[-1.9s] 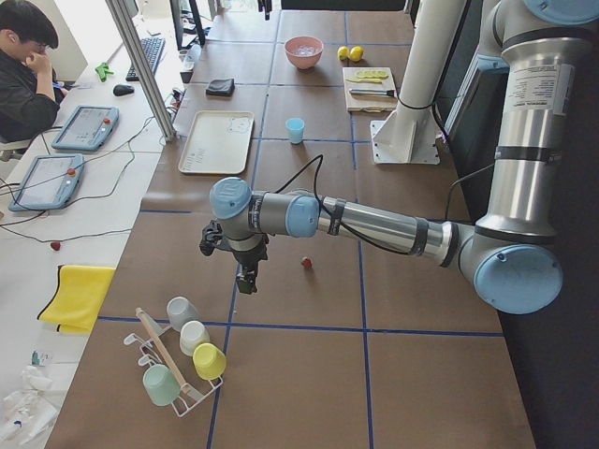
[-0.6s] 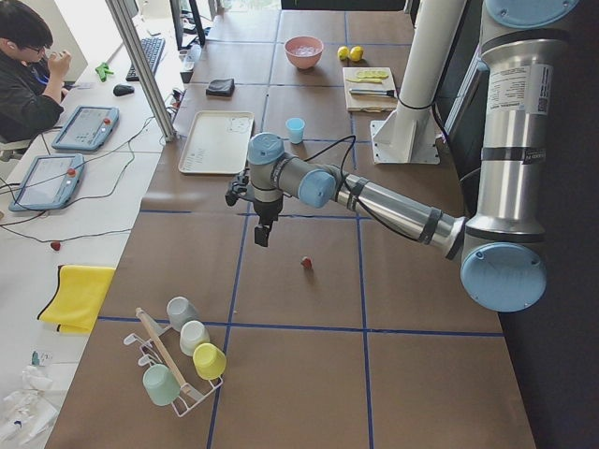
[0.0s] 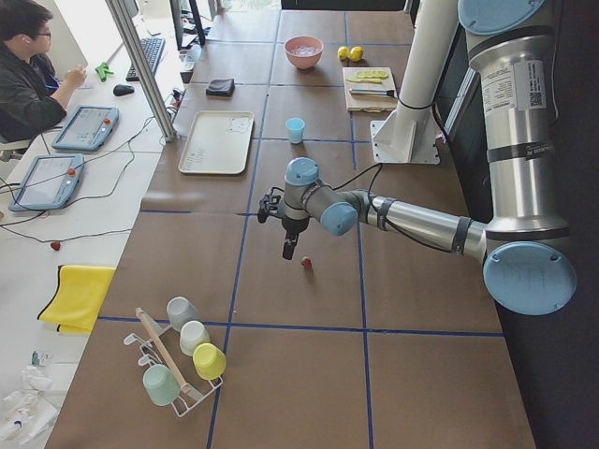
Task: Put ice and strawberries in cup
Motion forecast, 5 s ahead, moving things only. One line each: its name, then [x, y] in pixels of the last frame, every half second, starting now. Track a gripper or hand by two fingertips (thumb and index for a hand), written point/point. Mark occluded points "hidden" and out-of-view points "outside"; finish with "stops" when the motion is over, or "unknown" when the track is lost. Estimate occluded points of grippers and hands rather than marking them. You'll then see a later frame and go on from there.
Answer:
small red strawberry: [306, 263] [306, 263] hidden hidden [306, 262] [307, 256] [307, 246] [306, 220] [306, 191] [306, 161] [306, 132]
person's hand: [81, 69]/[85, 67] [89, 76]/[95, 77] [64, 61]/[68, 59] [40, 47]/[41, 43] [31, 50]/[34, 45] [29, 50]/[32, 44] [29, 50]/[31, 43] [31, 50]/[34, 44] stops
robot's left gripper: [289, 258]/[295, 236] [297, 269]/[302, 247] [302, 272]/[308, 250] [303, 274]/[308, 252] [304, 272]/[308, 255] [306, 266]/[308, 258] [306, 249]/[308, 242] [304, 228]/[306, 220] [304, 192]/[306, 184] [297, 156]/[299, 149] [305, 136]/[307, 131]

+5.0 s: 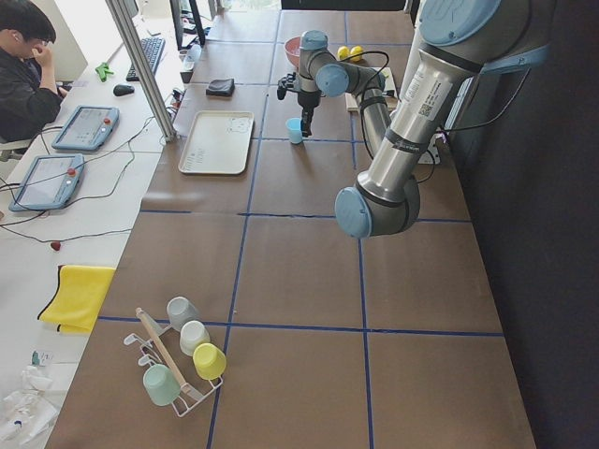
small red strawberry: [306, 132] [301, 127] [296, 121] [290, 116] hidden hidden hidden hidden hidden hidden hidden
person's hand: [35, 51]/[38, 45] [36, 51]/[39, 45] [36, 51]/[40, 45] [37, 51]/[41, 45] [45, 51]/[47, 46] [60, 55]/[63, 52] [82, 64]/[87, 63] [101, 72]/[108, 73] [98, 71]/[105, 72] [95, 69]/[102, 71] [92, 68]/[99, 70]
robot's left gripper: [305, 137]/[307, 131] [296, 126]/[297, 121] [288, 121]/[288, 116] [290, 121]/[290, 116] [291, 122]/[292, 115] [291, 123]/[292, 109] [286, 136]/[290, 123] [263, 169]/[272, 152] [242, 210]/[258, 191] [255, 268]/[267, 242] [267, 319]/[275, 288]

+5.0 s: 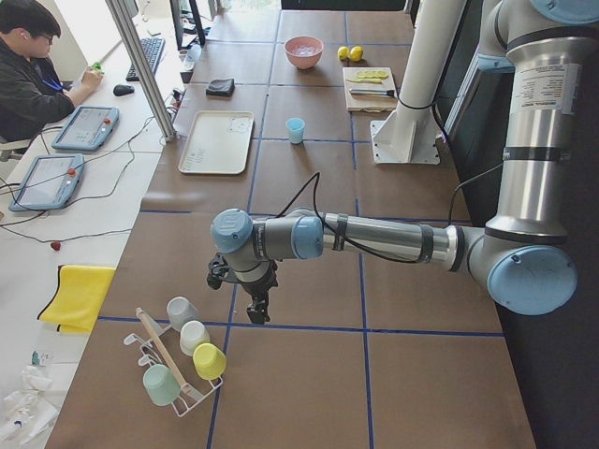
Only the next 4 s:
robot's left gripper: [267, 318]/[275, 287] [264, 328]/[272, 295] [265, 329]/[272, 296] [265, 329]/[273, 296] [269, 332]/[276, 298] stops

